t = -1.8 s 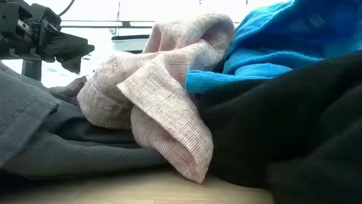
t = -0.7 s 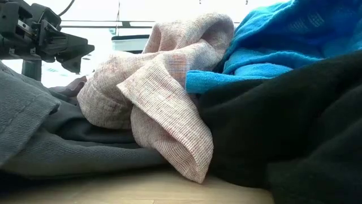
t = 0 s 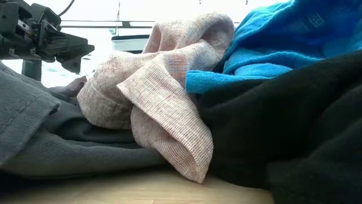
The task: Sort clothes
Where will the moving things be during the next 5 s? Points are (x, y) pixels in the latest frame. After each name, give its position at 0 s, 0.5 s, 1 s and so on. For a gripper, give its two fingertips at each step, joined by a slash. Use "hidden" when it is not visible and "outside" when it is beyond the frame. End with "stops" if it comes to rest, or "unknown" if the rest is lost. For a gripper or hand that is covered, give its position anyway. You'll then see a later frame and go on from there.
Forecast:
robot's right gripper: (276, 70)/(275, 77) (276, 70)/(275, 77) (276, 70)/(275, 77) (276, 70)/(275, 77) (276, 70)/(275, 77) (276, 70)/(275, 77) (276, 70)/(275, 77) (276, 70)/(275, 77) (276, 69)/(275, 77) (275, 63)/(274, 73) (275, 58)/(273, 70)

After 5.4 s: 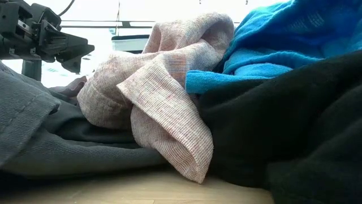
pale pink woven garment: (161, 88) (161, 88) (161, 88) (162, 86) (162, 86) (162, 88) (162, 90) (163, 66) (156, 38) (187, 20) (199, 23)
robot's right gripper: (278, 55)/(275, 65) (261, 36)/(258, 43) (234, 12)/(231, 19) (202, 15)/(201, 23) (190, 52)/(188, 58) (176, 74)/(178, 76) (177, 58)/(177, 58) outside outside outside outside

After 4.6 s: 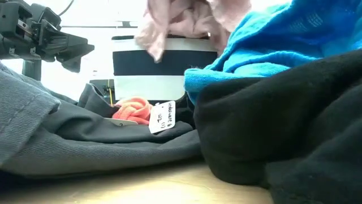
pale pink woven garment: (195, 17) (200, 25) (199, 30) (198, 35) (205, 40) (215, 43) (217, 43) (218, 43) (218, 43) (218, 42) (220, 29)
robot's right gripper: outside outside (171, 27)/(171, 27) (184, 60)/(185, 60) (181, 43)/(186, 47) (196, 29)/(200, 33) outside/(235, 0) (267, 18)/(271, 22) (255, 44)/(259, 47) (242, 33)/(245, 36) (227, 8)/(227, 8)

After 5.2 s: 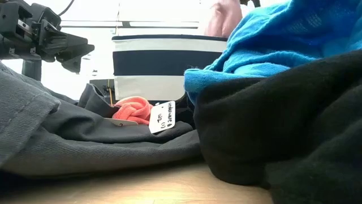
pale pink woven garment: (221, 24) (191, 31) hidden hidden hidden hidden hidden hidden hidden hidden hidden
robot's left gripper: (93, 47)/(87, 42) (93, 47)/(87, 42) (93, 47)/(87, 42) (93, 47)/(87, 42) (93, 45)/(87, 39) (95, 37)/(90, 29) (115, 31)/(110, 23) (141, 35)/(136, 28) (134, 77)/(129, 74) (136, 111)/(131, 111) (140, 104)/(140, 104)
robot's right gripper: outside (180, 12)/(180, 12) (184, 42)/(187, 44) (204, 2)/(209, 9) outside/(236, 1) (260, 31)/(264, 39) (273, 31)/(278, 39) (281, 22)/(286, 30) (305, 27)/(306, 41) (304, 22)/(305, 35) (304, 21)/(305, 35)

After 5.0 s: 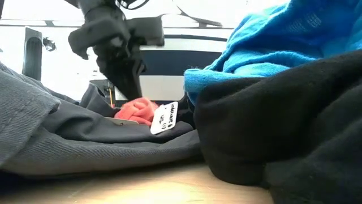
coral sock: (138, 112) (177, 44) (188, 10) hidden hidden hidden hidden hidden hidden hidden hidden
robot's left gripper: (140, 104)/(140, 104) (167, 16)/(167, 16) (177, 1)/(177, 1) (169, 23)/(171, 22) (170, 22)/(173, 19) outside outside (111, 36)/(108, 27) (109, 54)/(105, 46) stops
robot's right gripper: (304, 21)/(305, 35) (305, 21)/(305, 35) (305, 22)/(305, 35) (304, 22)/(304, 35) (304, 22)/(304, 35) (304, 21)/(304, 34) (303, 18)/(303, 32) outside/(270, 11) outside/(270, 13) (250, 23)/(256, 37) (245, 59)/(246, 59)

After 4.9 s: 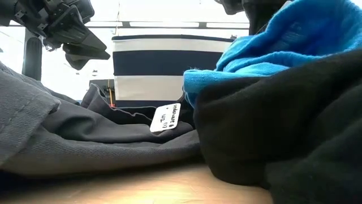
bright blue garment: (284, 53) (266, 52) (208, 22) (196, 8) (200, 15) (182, 36) hidden hidden hidden hidden hidden
robot's left gripper: (108, 56)/(104, 48) (108, 55)/(105, 47) (110, 55)/(106, 48) (111, 52)/(107, 45) (111, 52)/(107, 45) (113, 47)/(110, 39) (114, 47)/(110, 39) (112, 51)/(109, 43) (112, 60)/(109, 53) stops
robot's right gripper: (247, 63)/(248, 65) (235, 15)/(235, 15) outside outside outside (179, 24)/(179, 24) (179, 35)/(183, 39) outside/(206, 4) outside (216, 45)/(216, 49) (208, 81)/(208, 83)

